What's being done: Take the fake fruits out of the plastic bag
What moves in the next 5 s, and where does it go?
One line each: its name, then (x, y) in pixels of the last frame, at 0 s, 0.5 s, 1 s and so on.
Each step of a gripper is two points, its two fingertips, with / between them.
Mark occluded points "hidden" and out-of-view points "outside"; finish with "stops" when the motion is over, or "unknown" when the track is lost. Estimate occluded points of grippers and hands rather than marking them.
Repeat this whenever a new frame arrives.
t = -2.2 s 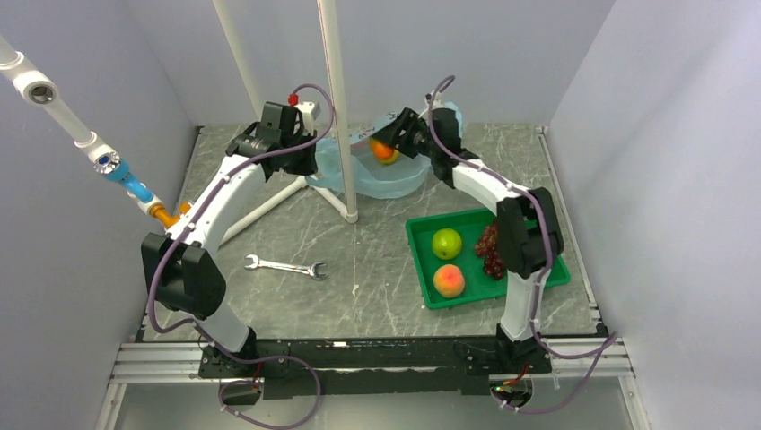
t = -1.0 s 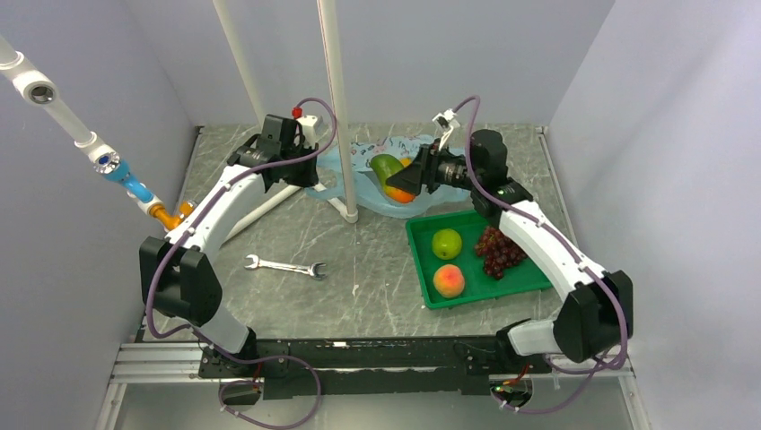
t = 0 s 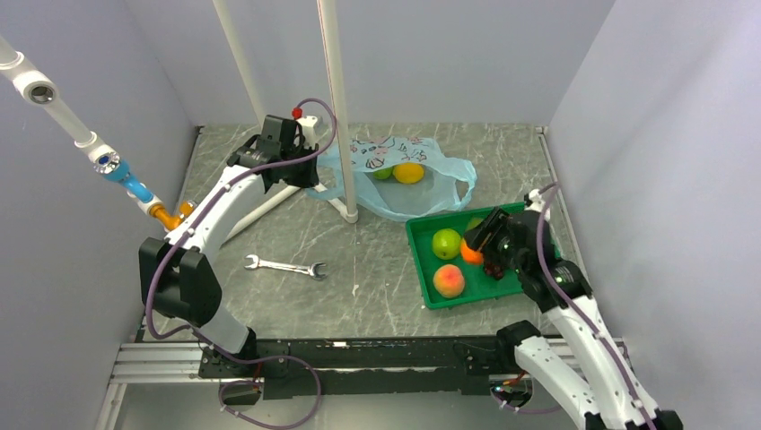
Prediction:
light blue plastic bag: (395, 177) (395, 177) (395, 177) (394, 177) (387, 172) (382, 166) (381, 164) (384, 165) (392, 168) stops
green and orange mango: (474, 241) (476, 257) (472, 273) stops
yellow lemon: (408, 172) (408, 172) (408, 172) (408, 172) hidden (403, 169) hidden hidden (388, 164) (420, 191) (464, 220)
smooth green apple: (446, 244) (443, 243) (430, 240) stops
robot's right gripper: (467, 234)/(485, 245) (462, 245)/(490, 259) (422, 241)/(450, 239) (384, 196)/(413, 195) (388, 170)/(417, 174) (393, 155)/(420, 162) (392, 163)/(413, 168) (387, 167)/(406, 170) (379, 174)/(397, 174) (389, 196)/(406, 191) (455, 224)/(477, 228)

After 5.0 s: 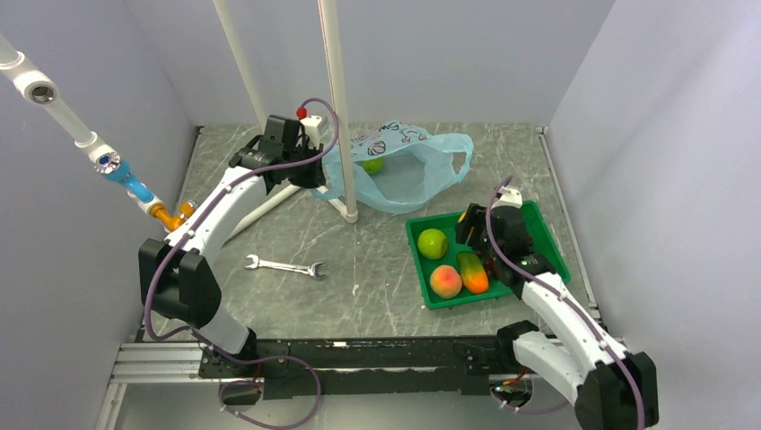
light blue plastic bag: (394, 169) (394, 169) (393, 169) (392, 169) (376, 166) (369, 161) (367, 159) (374, 159) (380, 159) (377, 155) (373, 151)
yellow lemon: (468, 222) (463, 239) (458, 236) (457, 233) (457, 233) (457, 233) hidden hidden (457, 233) stops
small bumpy green fruit: (372, 163) (372, 163) (372, 163) (372, 163) (364, 162) (365, 160) hidden hidden (389, 169) (429, 177) (472, 200)
robot's left gripper: (326, 182)/(326, 182) (326, 182)/(326, 182) (326, 182)/(326, 182) (326, 184)/(326, 184) (333, 179)/(333, 179) (335, 183)/(335, 183) (335, 183)/(335, 183) (333, 186)/(333, 186) (332, 188)/(332, 188) (323, 185)/(323, 185) (298, 140)/(301, 141)
robot's right gripper: (458, 227)/(480, 231) (450, 232)/(480, 239) (415, 202)/(441, 202) (373, 170)/(391, 171) (358, 155)/(383, 160) (340, 164)/(363, 165) (336, 164)/(351, 165) (356, 164)/(373, 166) (369, 169)/(387, 168) (423, 171)/(444, 168) (459, 213)/(481, 215)

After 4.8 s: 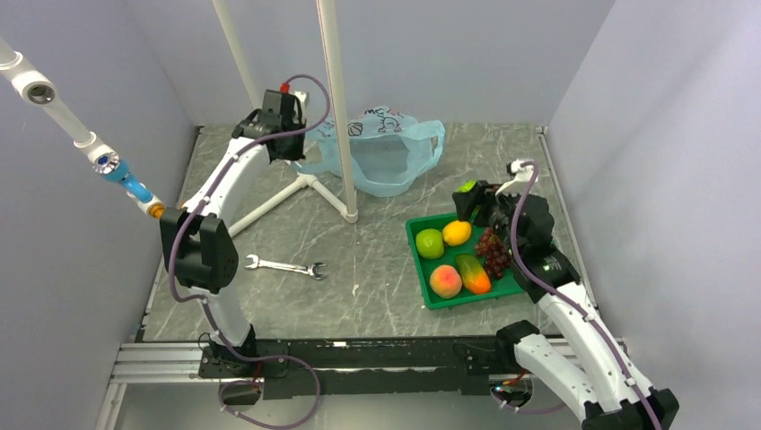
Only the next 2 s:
small bumpy green fruit: (470, 194) (474, 211) (479, 229) (476, 243) (470, 249)
robot's left gripper: (299, 156)/(299, 156) (283, 161)/(313, 166) (278, 178)/(312, 180) (275, 196)/(306, 206) (213, 176)/(254, 195)
robot's right gripper: (456, 194)/(479, 194) (469, 220)/(491, 226) (482, 224)/(502, 235) (477, 207)/(508, 220) (513, 175)/(552, 183)

